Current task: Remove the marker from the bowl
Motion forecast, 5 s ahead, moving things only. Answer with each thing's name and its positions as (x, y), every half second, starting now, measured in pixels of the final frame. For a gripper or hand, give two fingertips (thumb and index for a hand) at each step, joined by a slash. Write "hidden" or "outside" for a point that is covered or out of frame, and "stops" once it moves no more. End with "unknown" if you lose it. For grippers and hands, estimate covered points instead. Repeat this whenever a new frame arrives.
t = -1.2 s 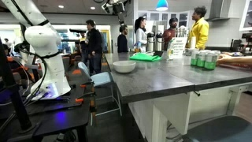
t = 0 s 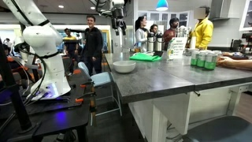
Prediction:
marker: hidden hidden hidden hidden hidden hidden hidden hidden (127, 55) (134, 51) (133, 55)
human hand: (220, 58)/(217, 62) (232, 63)/(227, 66) (244, 68)/(238, 70) outside outside outside outside outside outside outside outside
gripper: (119, 35)/(124, 35) (118, 47)/(127, 45) (118, 55)/(128, 53) (117, 61)/(127, 59) (118, 66)/(129, 64) (120, 68)/(130, 66) (122, 70)/(127, 69) (125, 68)/(127, 68) (127, 56)/(129, 56) (135, 51)/(136, 50) (141, 56)/(142, 56)

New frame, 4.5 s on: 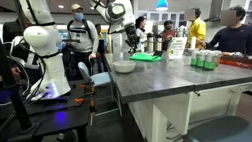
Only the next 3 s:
marker: (134, 50) (133, 55) (132, 59) hidden hidden hidden hidden
gripper: (135, 51)/(137, 50) (141, 57)/(142, 56) (134, 60)/(134, 60) (125, 63)/(124, 63) (123, 64)/(122, 63) (125, 63)/(123, 62) (125, 54)/(122, 53)

